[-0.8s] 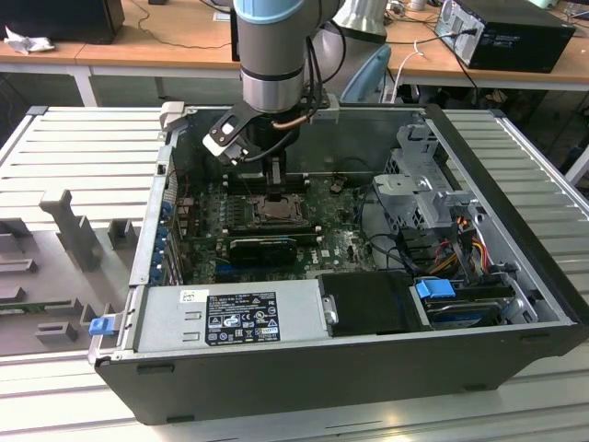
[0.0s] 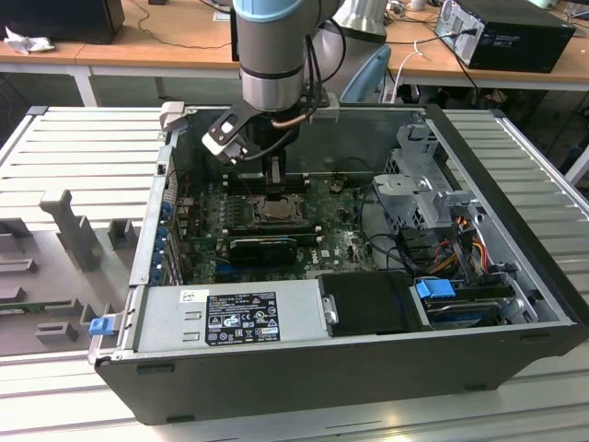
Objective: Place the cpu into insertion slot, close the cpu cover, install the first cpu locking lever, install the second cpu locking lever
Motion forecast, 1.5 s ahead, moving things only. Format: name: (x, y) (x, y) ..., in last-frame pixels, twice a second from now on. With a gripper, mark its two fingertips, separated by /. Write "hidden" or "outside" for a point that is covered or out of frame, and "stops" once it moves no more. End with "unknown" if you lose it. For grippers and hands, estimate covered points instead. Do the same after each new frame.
gripper: (274, 200)/(274, 200) (274, 199)/(274, 199) (274, 196)/(274, 196) (274, 184)/(274, 184)

